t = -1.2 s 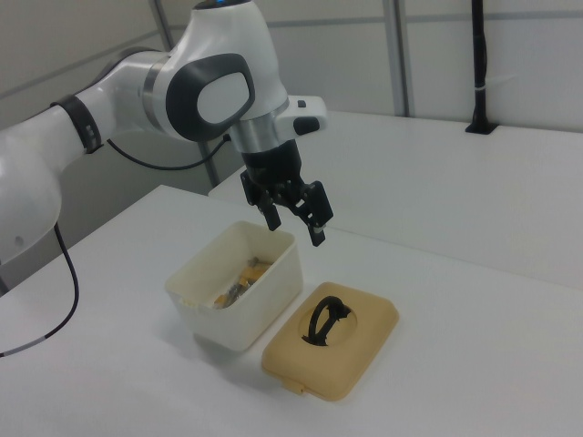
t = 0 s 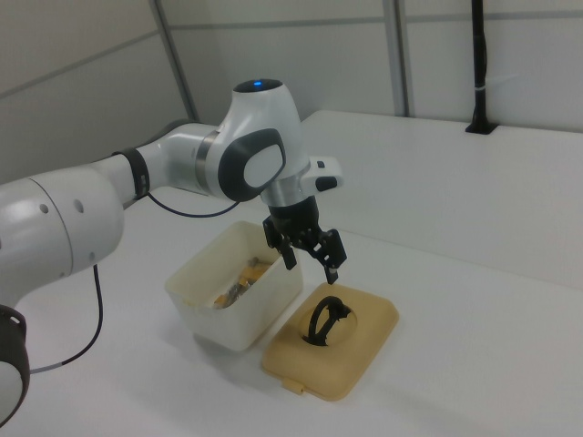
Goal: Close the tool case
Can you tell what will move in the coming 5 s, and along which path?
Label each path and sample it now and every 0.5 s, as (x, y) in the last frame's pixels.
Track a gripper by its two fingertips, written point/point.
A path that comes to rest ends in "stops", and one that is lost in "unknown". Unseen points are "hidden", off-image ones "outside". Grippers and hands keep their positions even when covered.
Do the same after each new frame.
tan lid with black handle: (331, 341) (331, 341) (331, 341) (331, 341) (332, 341) (324, 319) (316, 298) (309, 277) (272, 268) (241, 261) (236, 263)
gripper: (333, 281)/(295, 268) (338, 306)/(301, 295) (341, 321)/(305, 309) (334, 325)/(314, 318) (329, 318)/(322, 316) (334, 303)/(330, 302) (333, 270)/(328, 268) (301, 252)/(296, 251) (259, 240)/(255, 238) (234, 239)/(230, 238) (222, 240)/(218, 239)

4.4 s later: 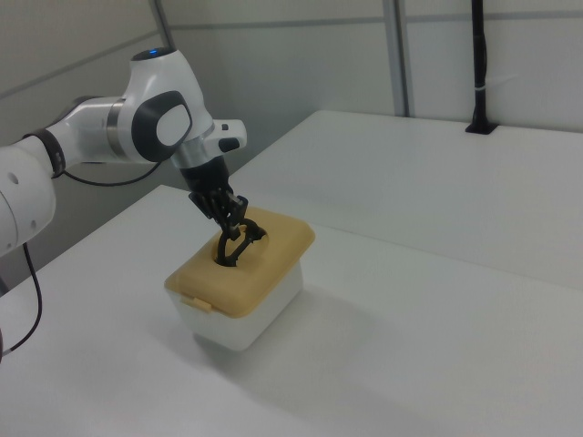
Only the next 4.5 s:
tan lid with black handle: (242, 260) (237, 262) (231, 264) (226, 266) stops
gripper: (237, 238)/(233, 237) (225, 241)/(221, 239) (218, 245)/(213, 243) (223, 247)/(203, 241) (220, 241)/(190, 232) (221, 233)/(190, 224) (289, 252)/(255, 237) (329, 270)/(293, 250) (333, 272)/(297, 252) (343, 279)/(307, 256)

